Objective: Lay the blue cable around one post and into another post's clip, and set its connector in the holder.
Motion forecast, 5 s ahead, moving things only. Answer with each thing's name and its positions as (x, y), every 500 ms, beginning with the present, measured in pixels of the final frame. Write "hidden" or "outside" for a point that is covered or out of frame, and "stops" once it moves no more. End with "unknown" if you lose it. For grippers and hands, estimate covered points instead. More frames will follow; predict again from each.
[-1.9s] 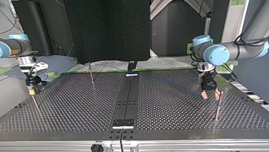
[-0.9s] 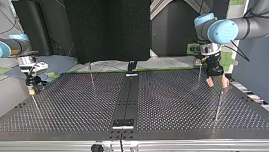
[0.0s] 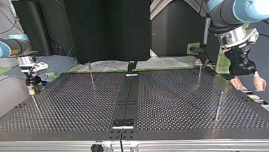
robot's left gripper: (246, 82) (242, 91) (243, 98) (239, 96) (223, 91) (224, 91) (224, 90) (223, 89) (224, 89) (228, 89) (232, 89)

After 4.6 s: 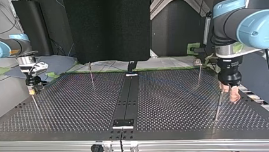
robot's left gripper: (229, 89) (232, 89) (231, 89) (231, 89) (226, 89) (196, 79) (180, 67) (169, 53) (162, 39) (157, 22) (152, 15)

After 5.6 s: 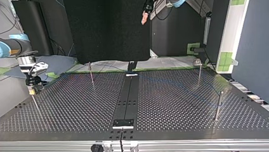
robot's left gripper: (145, 16) (147, 22) (154, 32) (156, 38) (156, 40) stops

